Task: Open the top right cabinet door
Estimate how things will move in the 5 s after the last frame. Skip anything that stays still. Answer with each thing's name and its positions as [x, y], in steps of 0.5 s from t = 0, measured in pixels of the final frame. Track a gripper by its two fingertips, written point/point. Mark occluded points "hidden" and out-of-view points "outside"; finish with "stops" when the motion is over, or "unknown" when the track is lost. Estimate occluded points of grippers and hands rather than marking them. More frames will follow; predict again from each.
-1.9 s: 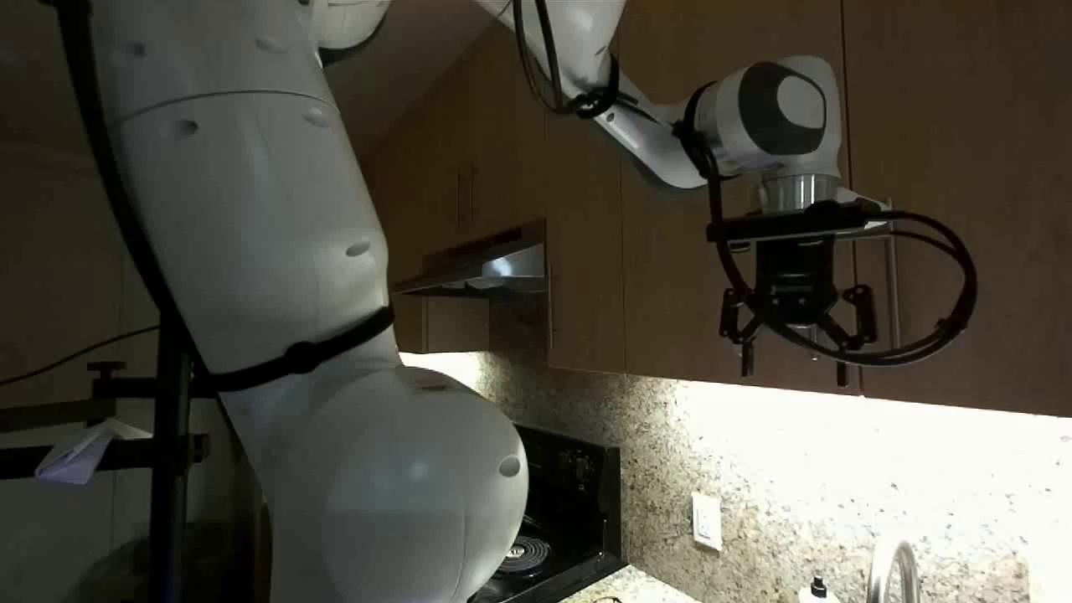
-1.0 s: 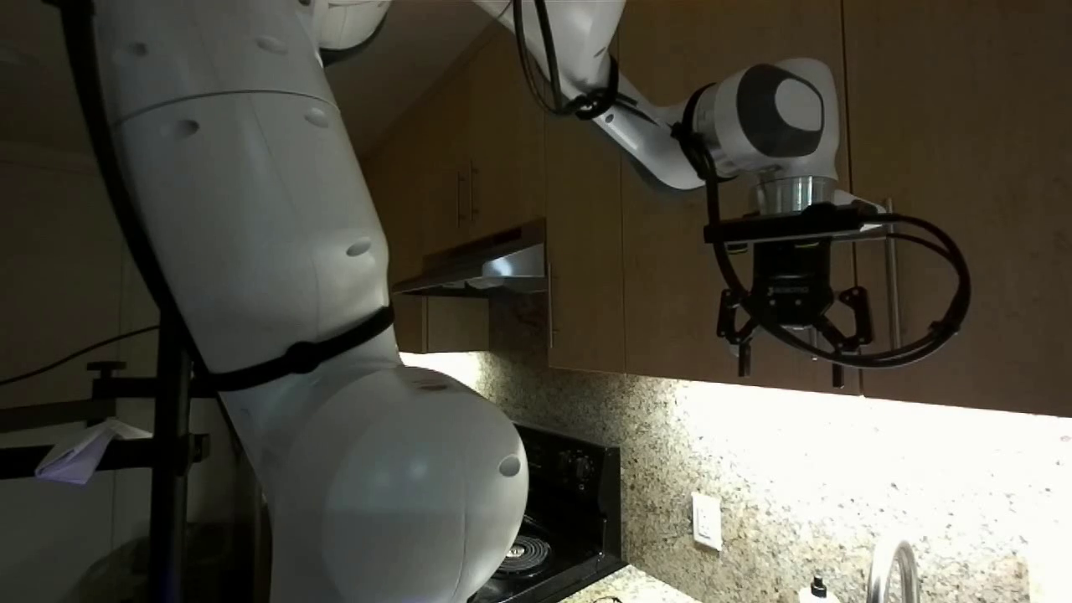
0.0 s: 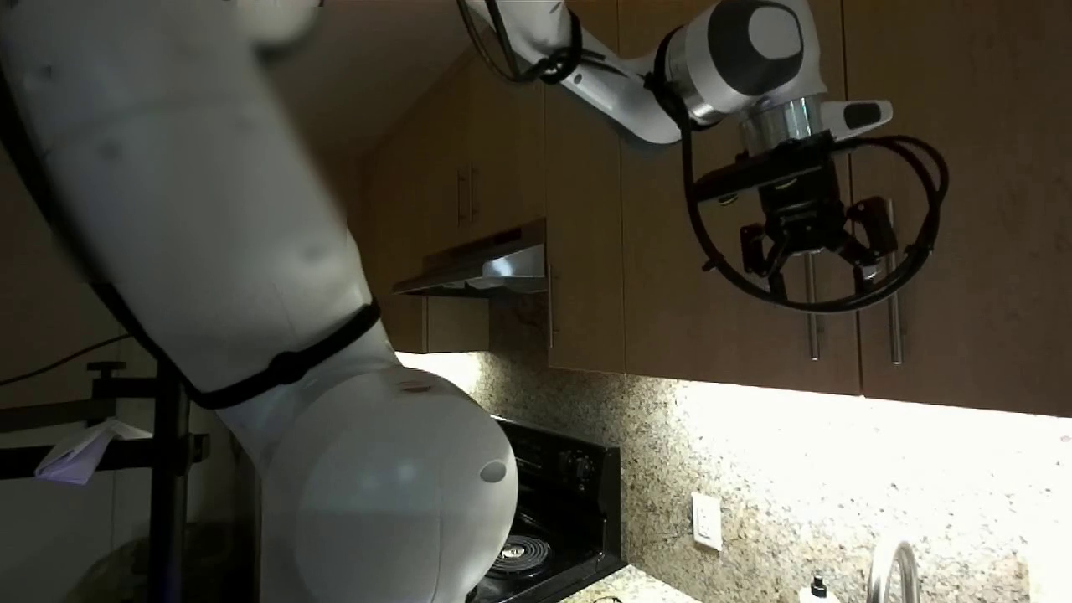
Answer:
gripper: [864, 301]/[785, 305] [898, 220]/[825, 240] [895, 182]/[844, 203] [894, 182]/[854, 206] [911, 174]/[874, 203] [912, 184]/[880, 215] [912, 196]/[883, 224] [924, 192]/[897, 216] [926, 180]/[902, 201] [927, 179]/[903, 199] [929, 192]/[905, 207]

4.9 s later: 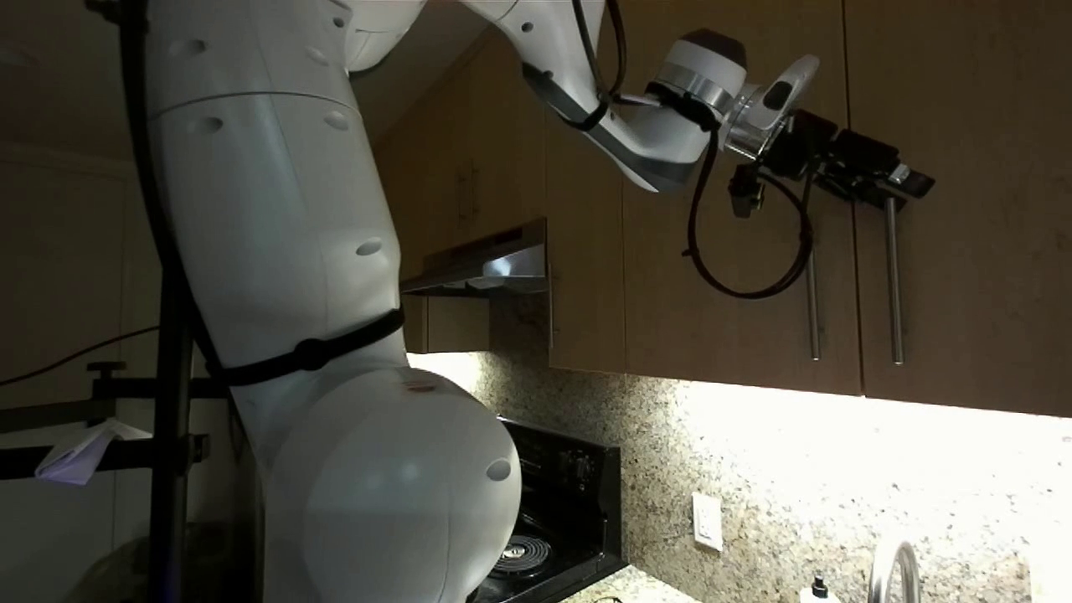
gripper: [929, 189]/[905, 205] [931, 200]/[905, 211] [929, 198]/[903, 210] [928, 196]/[902, 208] [931, 197]/[901, 204] [939, 192]/[901, 198] [957, 183]/[905, 191] [973, 175]/[911, 185] [987, 168]/[917, 179] [1011, 159]/[926, 173] [1054, 142]/[944, 162]

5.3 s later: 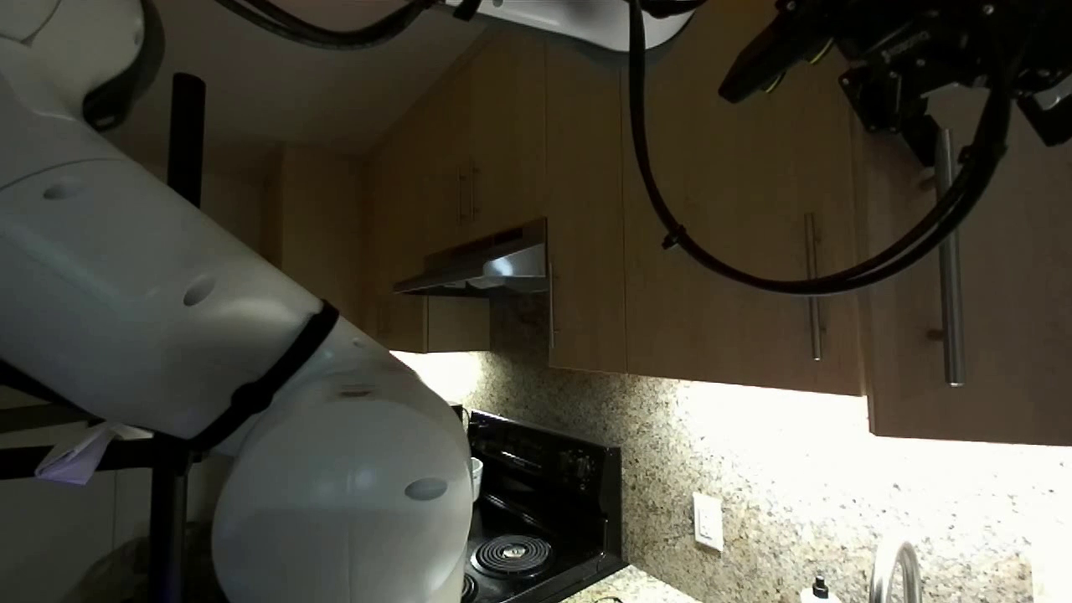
gripper: [1070, 137]/[951, 159] [1058, 141]/[942, 161] [1057, 141]/[943, 161] [1063, 138]/[950, 157] [1070, 134]/[954, 154] outside/[956, 153] outside/[975, 143] outside/[1010, 125] outside outside outside

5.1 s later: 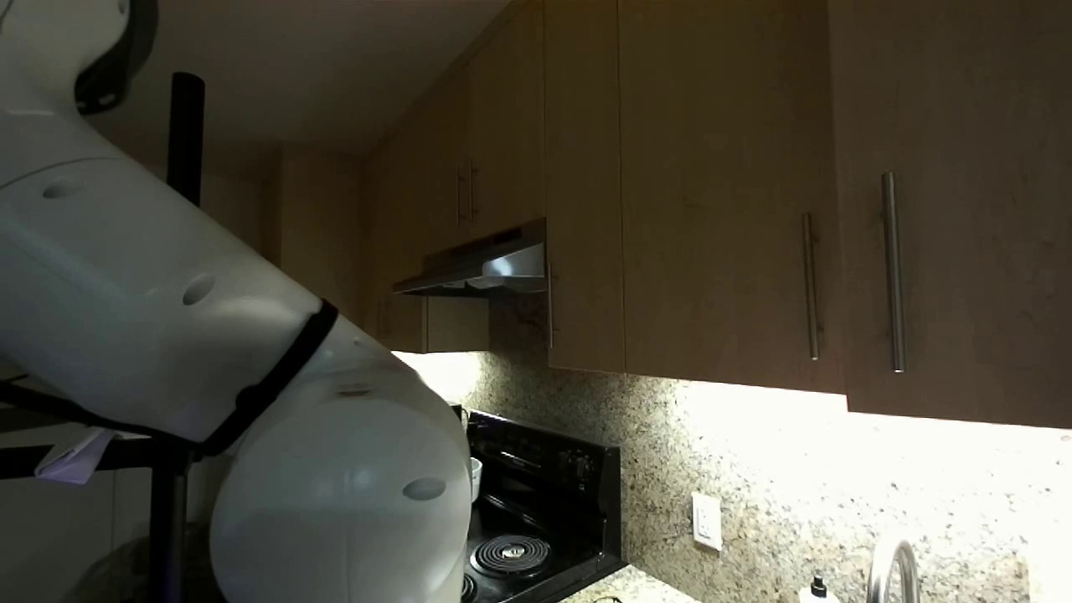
gripper: outside outside outside outside/[973, 48] [1023, 45]/[918, 100] [978, 149]/[891, 184] [900, 210]/[833, 236] [864, 220]/[809, 243] [867, 220]/[812, 243] [884, 215]/[835, 235] [893, 244]/[847, 260]

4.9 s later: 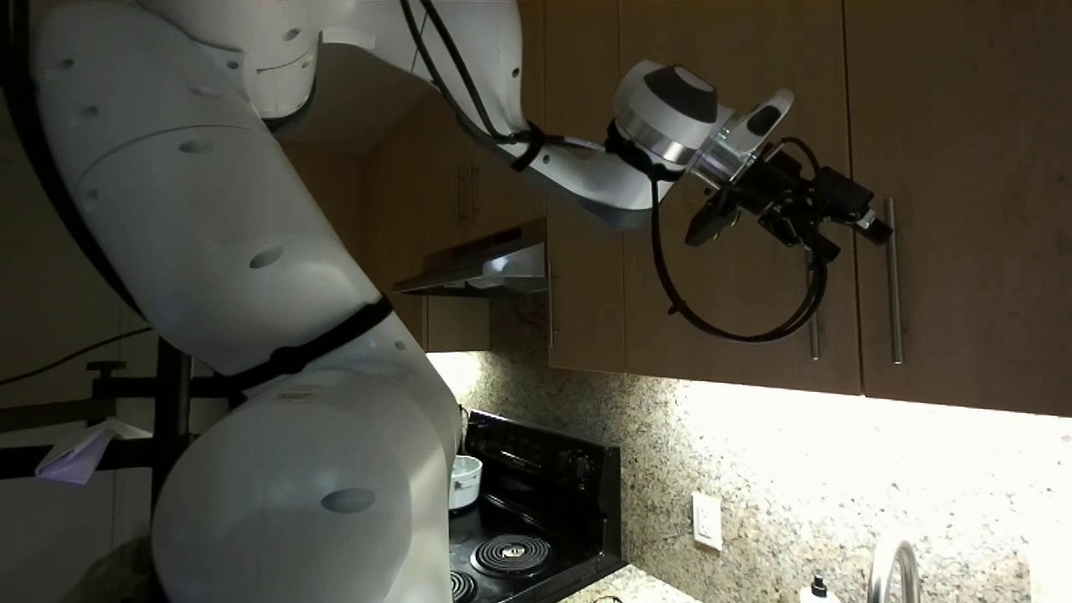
gripper: [884, 239]/[837, 254] [930, 260]/[883, 275] [953, 264]/[908, 274] [945, 272]/[903, 280] [933, 284]/[897, 287] [935, 286]/[900, 285] [949, 288]/[897, 284] [961, 273]/[902, 279] [963, 271]/[904, 277] [976, 270]/[908, 276] [1013, 263]/[921, 273]

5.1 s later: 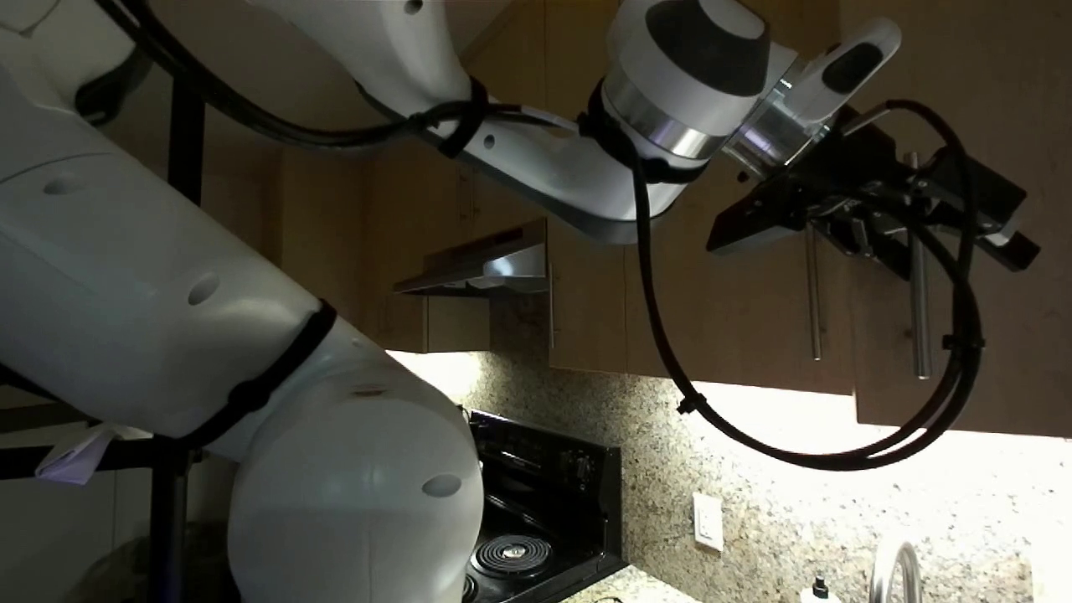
wooden cabinet door: [956, 213] [963, 217] [973, 222] [991, 228] [1006, 234] [1025, 236] hidden hidden [1067, 184] hidden hidden
gripper: [1025, 261]/[925, 272] outside/[948, 267] outside/[987, 256] outside/[1038, 225] outside outside outside outside outside outside outside

